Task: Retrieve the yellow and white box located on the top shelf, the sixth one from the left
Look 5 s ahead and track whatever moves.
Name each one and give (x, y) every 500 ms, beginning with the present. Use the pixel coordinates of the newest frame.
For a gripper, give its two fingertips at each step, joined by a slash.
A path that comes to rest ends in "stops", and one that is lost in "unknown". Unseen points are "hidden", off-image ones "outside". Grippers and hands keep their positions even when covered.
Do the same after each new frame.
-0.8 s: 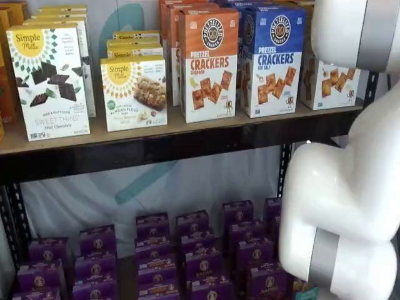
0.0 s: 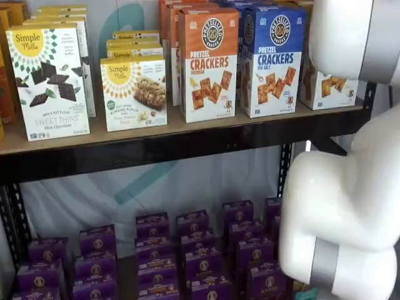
robot gripper: (325, 55)/(387, 52) (321, 59)/(384, 57) (324, 49)/(385, 47) (325, 43)/(383, 40) (322, 40)/(378, 37) (320, 37)/(373, 35) (318, 36)/(369, 34) (320, 37)/(366, 34) stops

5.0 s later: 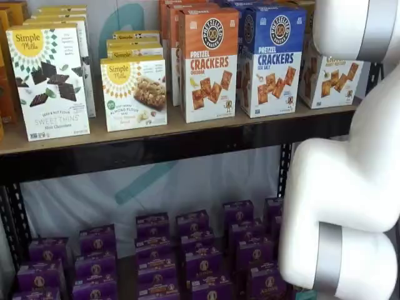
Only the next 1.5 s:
yellow and white cracker box: (335, 55) (336, 54) (345, 57) (349, 66)
robot gripper: (321, 36)/(365, 34) (323, 35)/(367, 32) (332, 38)/(377, 36) (336, 46)/(384, 44)

